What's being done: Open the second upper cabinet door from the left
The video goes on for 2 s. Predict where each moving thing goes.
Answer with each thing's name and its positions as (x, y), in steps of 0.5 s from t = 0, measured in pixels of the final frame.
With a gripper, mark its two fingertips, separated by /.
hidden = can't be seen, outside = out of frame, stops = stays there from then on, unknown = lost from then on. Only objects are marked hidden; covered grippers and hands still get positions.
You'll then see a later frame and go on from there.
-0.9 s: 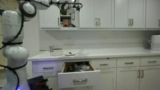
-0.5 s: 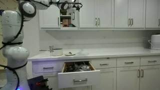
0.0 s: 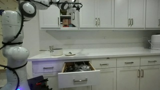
gripper: (79, 11)/(74, 12) (80, 11)/(75, 12) (80, 11)/(75, 12) (83, 10)/(77, 13) (82, 9)/(76, 12)

